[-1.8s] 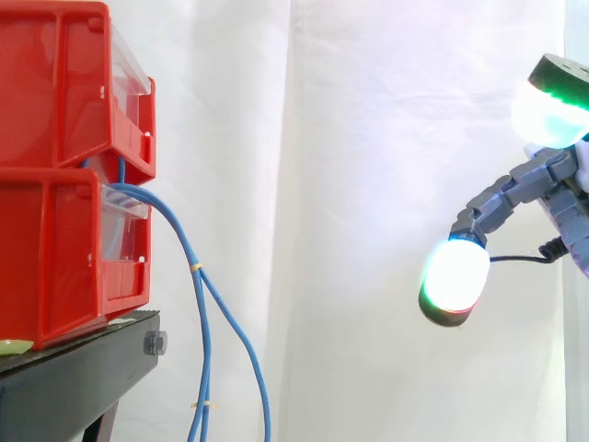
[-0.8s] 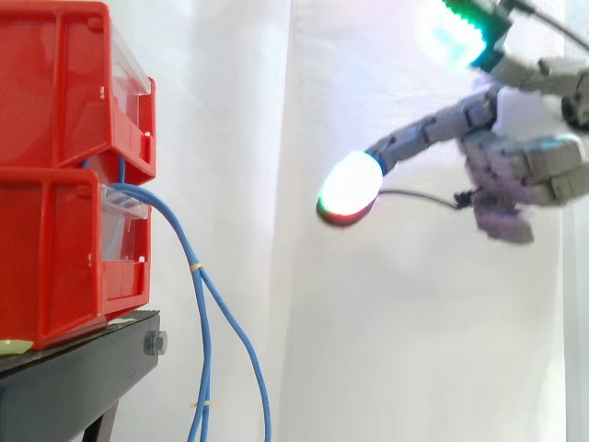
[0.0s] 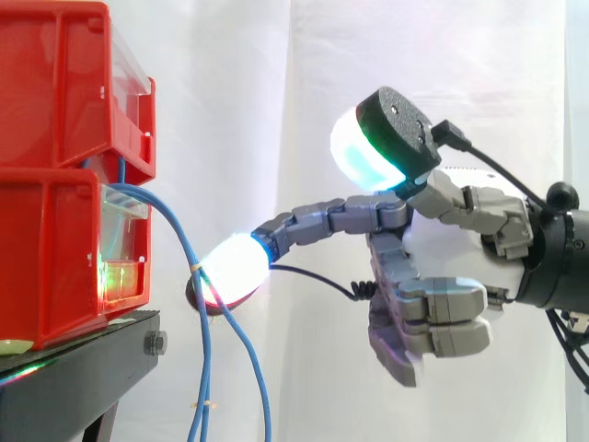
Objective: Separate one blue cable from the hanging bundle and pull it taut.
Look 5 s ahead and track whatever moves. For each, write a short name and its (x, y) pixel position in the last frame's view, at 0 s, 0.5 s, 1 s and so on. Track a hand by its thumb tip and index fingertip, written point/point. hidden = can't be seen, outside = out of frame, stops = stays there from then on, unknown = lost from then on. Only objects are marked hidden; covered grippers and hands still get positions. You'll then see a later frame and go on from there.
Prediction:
blue cable bundle: (203, 285) (202, 283) (207, 276) (239, 274) (255, 262) (271, 250) (280, 245) (279, 252) (278, 258) (277, 261) (277, 269)
five-fingered robot hand: (359, 155)/(228, 272) (347, 164)/(194, 295) (337, 147)/(183, 291) (341, 134)/(204, 289) (341, 135)/(224, 279) (341, 136)/(243, 269) (331, 169)/(255, 266) (324, 205)/(257, 275) (335, 168)/(260, 289) (318, 238)/(260, 290) (315, 266)/(259, 298)

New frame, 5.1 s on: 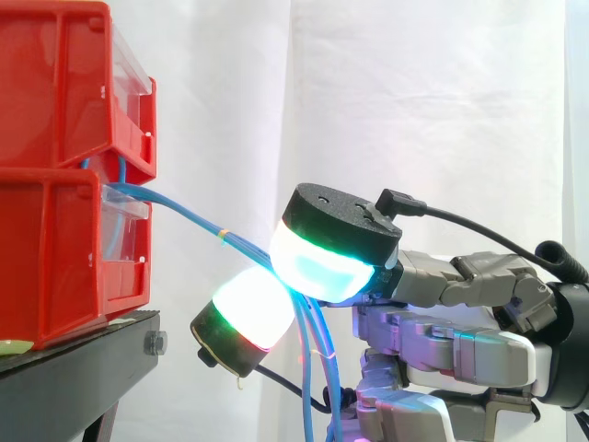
blue cable bundle: (277, 271) (282, 267) (302, 245) (345, 196) (367, 170) (372, 163) (372, 163) (373, 164) (375, 160) (379, 168) (377, 169)
five-fingered robot hand: (315, 269)/(259, 300) (352, 280)/(296, 315) (387, 261)/(331, 299) (420, 198)/(364, 239) (438, 163)/(381, 207) (444, 155)/(385, 200) (450, 159)/(386, 201) (455, 163)/(387, 201) (480, 164)/(387, 196) (434, 112)/(399, 204) (456, 162)/(399, 208)

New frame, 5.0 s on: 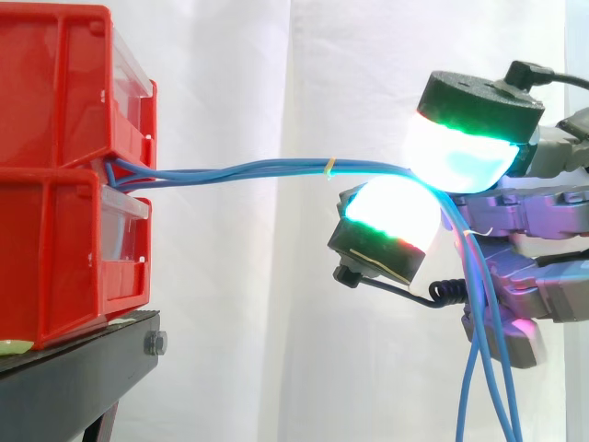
five-fingered robot hand: (456, 162)/(399, 208) (450, 136)/(399, 208) (445, 110)/(399, 207) (453, 134)/(400, 207) (445, 142)/(400, 207) (437, 149)/(400, 208) (453, 163)/(399, 212) (479, 149)/(397, 200) (456, 150)/(398, 203) (450, 156)/(398, 206) (472, 170)/(396, 205)

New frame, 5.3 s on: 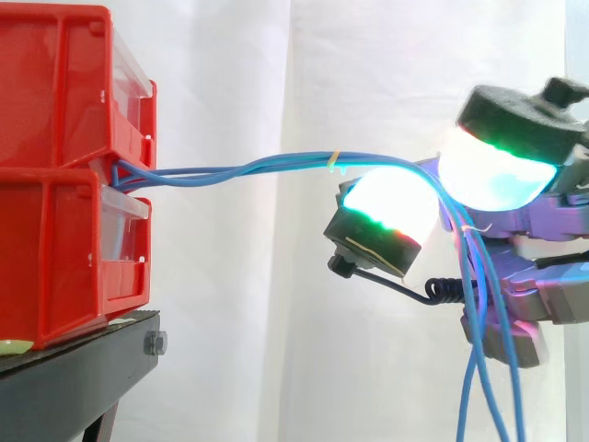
blue cable bundle: (377, 162) (382, 169) (380, 172) (379, 168) (384, 170) (382, 170) (388, 171) (385, 173) (382, 176) (387, 175) (390, 178)
five-fingered robot hand: (490, 179)/(395, 200) (445, 113)/(400, 207) (461, 168)/(399, 211) (477, 170)/(400, 206) (431, 116)/(406, 208) (484, 172)/(406, 209) (479, 156)/(408, 208) (477, 166)/(407, 211) (476, 177)/(406, 215) (465, 146)/(412, 213) (473, 143)/(417, 216)

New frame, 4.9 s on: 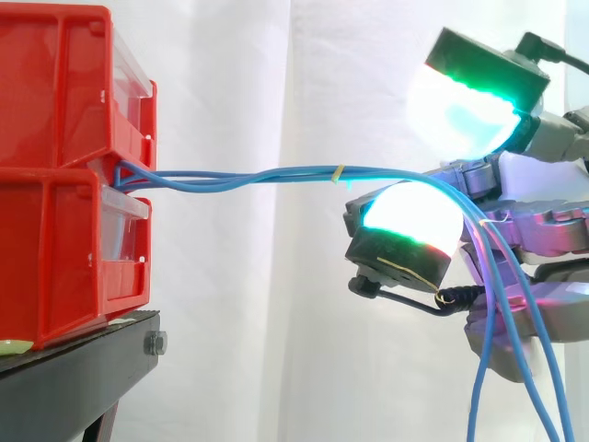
blue cable bundle: (390, 175) (391, 183) (390, 184) (385, 184) (385, 185) (390, 190) (392, 200) (390, 198) (389, 196) (392, 195) (388, 190)
five-fingered robot hand: (457, 123)/(416, 213) (490, 168)/(420, 221) (480, 167)/(420, 224) (494, 193)/(417, 225) (506, 180)/(416, 226) (475, 160)/(421, 231) (475, 188)/(426, 240) (494, 208)/(426, 239) (493, 192)/(426, 239) (473, 149)/(428, 238) (500, 194)/(424, 233)

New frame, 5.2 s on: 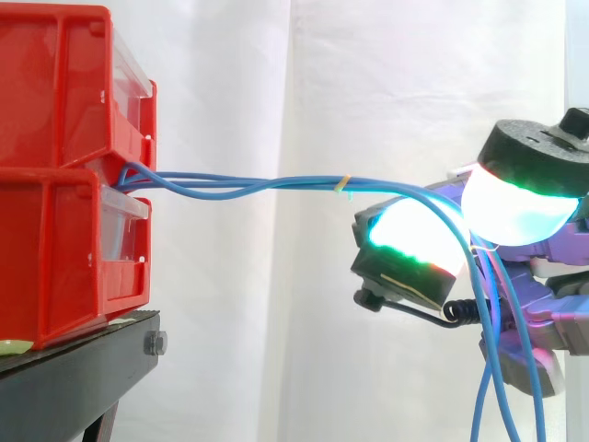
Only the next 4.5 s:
blue cable bundle: (387, 187) (397, 197) (393, 203) (390, 207) (393, 205) (387, 210) (387, 209) (378, 210) stops
five-fingered robot hand: (513, 215)/(422, 230) (445, 116)/(431, 236) (477, 166)/(432, 239) (496, 192)/(433, 242) (459, 125)/(433, 240) (459, 188)/(431, 246) (495, 210)/(432, 240) (467, 122)/(442, 219) (468, 140)/(446, 218) (469, 158)/(450, 217)

